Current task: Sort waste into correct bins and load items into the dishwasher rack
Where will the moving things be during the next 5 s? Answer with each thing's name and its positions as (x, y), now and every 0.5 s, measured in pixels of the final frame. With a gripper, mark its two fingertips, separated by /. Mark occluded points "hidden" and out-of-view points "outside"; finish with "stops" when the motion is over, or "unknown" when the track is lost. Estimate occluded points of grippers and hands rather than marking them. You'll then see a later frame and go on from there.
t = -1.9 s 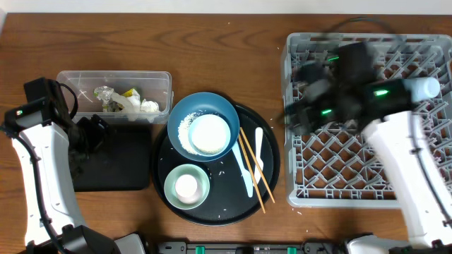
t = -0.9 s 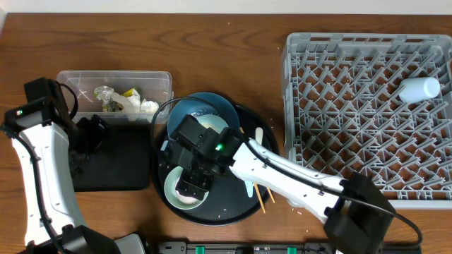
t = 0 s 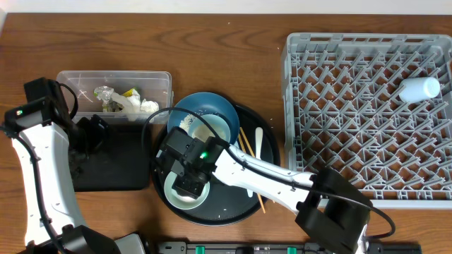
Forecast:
pink cup: (186, 186) (190, 188) (236, 116) (361, 95) (434, 110) (445, 120) (437, 121) (427, 123) stops
robot's right gripper: (182, 191)/(189, 174) (185, 186)/(194, 169) (238, 115)/(254, 102) (367, 78)/(390, 79) outside outside (442, 99)/outside (438, 98)/outside (388, 87)/(418, 98) (273, 103)/(304, 95) (216, 160)/(239, 143)

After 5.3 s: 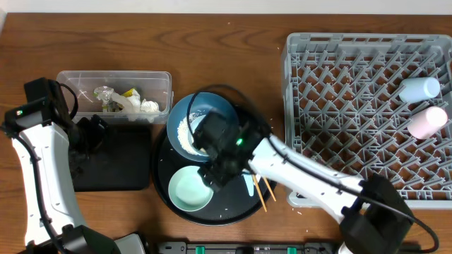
small green bowl: (191, 188) (191, 188) (191, 188) (193, 191) (196, 195) (200, 182) (281, 93) (357, 46) (414, 30) hidden (392, 55)
robot's right gripper: (206, 183)/(226, 165) (205, 186)/(222, 175) (208, 185)/(217, 180) (209, 185)/(212, 184) (211, 184)/(211, 184) (220, 169)/(220, 169) (300, 86)/(300, 86) (425, 28)/(425, 28) (446, 34)/(446, 34) (428, 48)/(428, 48) (413, 58)/(413, 58)

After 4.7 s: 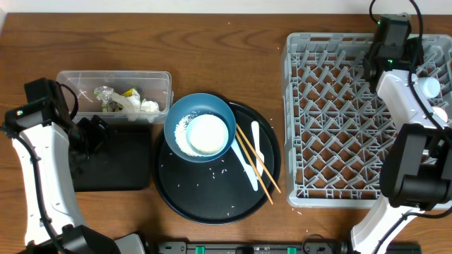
small green bowl: hidden (392, 55) hidden (379, 76) hidden hidden hidden hidden hidden hidden hidden
small light blue bowl: (207, 135) (207, 135) (207, 135) (207, 135) (207, 135) (207, 135) (207, 135) (207, 135) (201, 135) (196, 136) (190, 135)
robot's left gripper: (84, 167)/(111, 138) (84, 167)/(111, 138) (84, 167)/(111, 138) (86, 166)/(113, 138) (157, 121)/(192, 112) (199, 123)/(232, 121) (201, 131)/(232, 129) (206, 139)/(231, 137) (213, 138)/(224, 138) (217, 138)/(220, 138) (214, 139)/(215, 139)
robot's right gripper: (419, 51)/(419, 51) (405, 69)/(405, 69) (357, 80)/(375, 79) (345, 95)/(375, 95) (336, 102)/(364, 103) (336, 106)/(364, 107) stops

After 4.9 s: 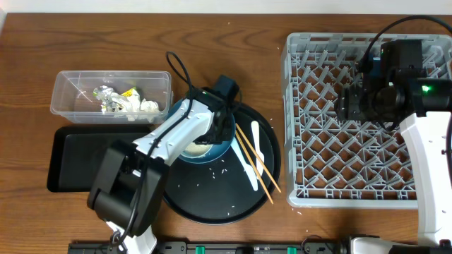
small light blue bowl: (194, 136) (182, 134) (154, 134) (132, 131) (121, 126) (115, 121) (115, 121) (115, 121) (114, 121) (120, 119) (127, 116)
robot's left gripper: (215, 140)/(216, 140) (204, 129)/(205, 129) (170, 124)/(170, 123) (137, 120)/(137, 119) (112, 118)/(112, 118) (110, 115)/(109, 115) (110, 115)/(109, 115) (110, 116)/(110, 116) (109, 115)/(109, 115) stops

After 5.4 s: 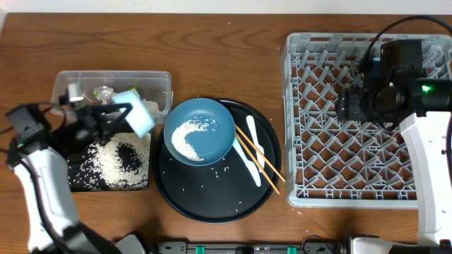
small light blue bowl: (133, 113) (181, 147) (219, 176) (216, 187) (220, 193) (219, 190) (219, 190) (219, 190) (220, 191) (222, 193) (250, 149)
robot's left gripper: (134, 105)/(134, 105) (207, 132)/(207, 132) (237, 181)/(238, 181) (233, 186)/(233, 186) (221, 186)/(238, 189) (163, 160)/(189, 156) (108, 165)/(134, 148) stops
robot's right gripper: (336, 108)/(366, 109) (336, 108)/(366, 109) (336, 108)/(366, 109) (336, 109)/(366, 110) (334, 109)/(368, 110) (303, 112)/(333, 105) (242, 149)/(265, 130) (227, 173)/(243, 161) (226, 184)/(241, 173) (233, 182)/(233, 182) (243, 156)/(243, 156)

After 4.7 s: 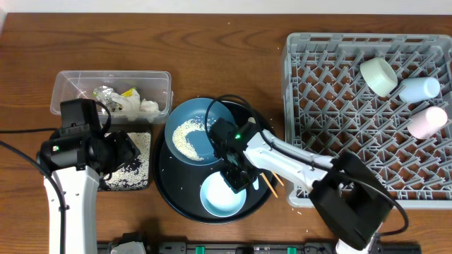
small light blue bowl: (223, 194) (268, 118) (323, 69) (384, 37) (371, 47) (371, 54) (370, 59) (366, 61) (354, 60) (350, 59) (359, 60)
robot's right gripper: (239, 186)/(239, 186) (272, 119)/(272, 119) (386, 48)/(386, 48) (398, 44)/(398, 44) (385, 50)/(385, 50) (385, 60)/(385, 60) (381, 65)/(381, 65) (381, 68)/(381, 68) (356, 57)/(356, 57) (361, 61)/(361, 61) (371, 64)/(371, 64)

